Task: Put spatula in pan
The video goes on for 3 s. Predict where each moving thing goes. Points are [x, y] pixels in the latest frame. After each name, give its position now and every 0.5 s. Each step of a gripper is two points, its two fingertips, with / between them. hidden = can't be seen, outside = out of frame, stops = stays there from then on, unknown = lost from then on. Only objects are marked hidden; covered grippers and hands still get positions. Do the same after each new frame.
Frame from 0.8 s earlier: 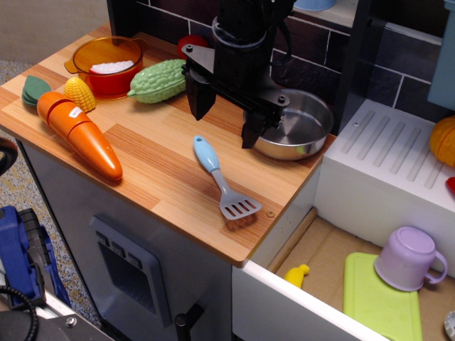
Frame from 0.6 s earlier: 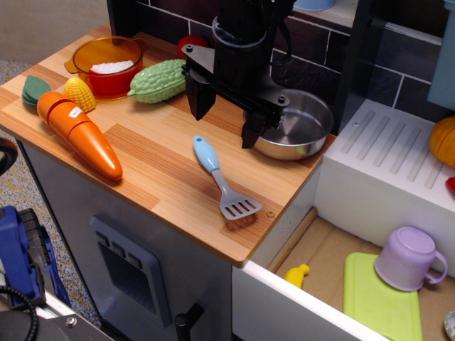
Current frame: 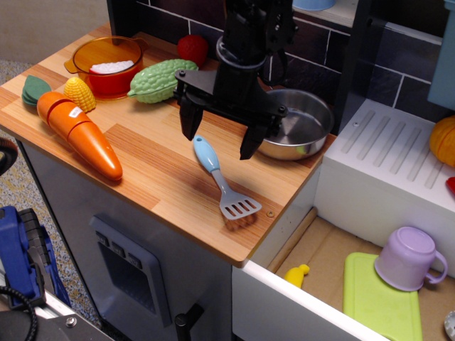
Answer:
grey spatula with blue handle: [224, 182] [224, 182] [224, 182] [213, 182] [188, 171] [200, 137] [240, 101]
black robot gripper: [190, 139]/[244, 159] [186, 146]/[240, 159] [182, 161]/[235, 170] [202, 165]/[230, 169] [197, 152]/[217, 160] [226, 123]/[240, 133] [273, 94]/[281, 105]

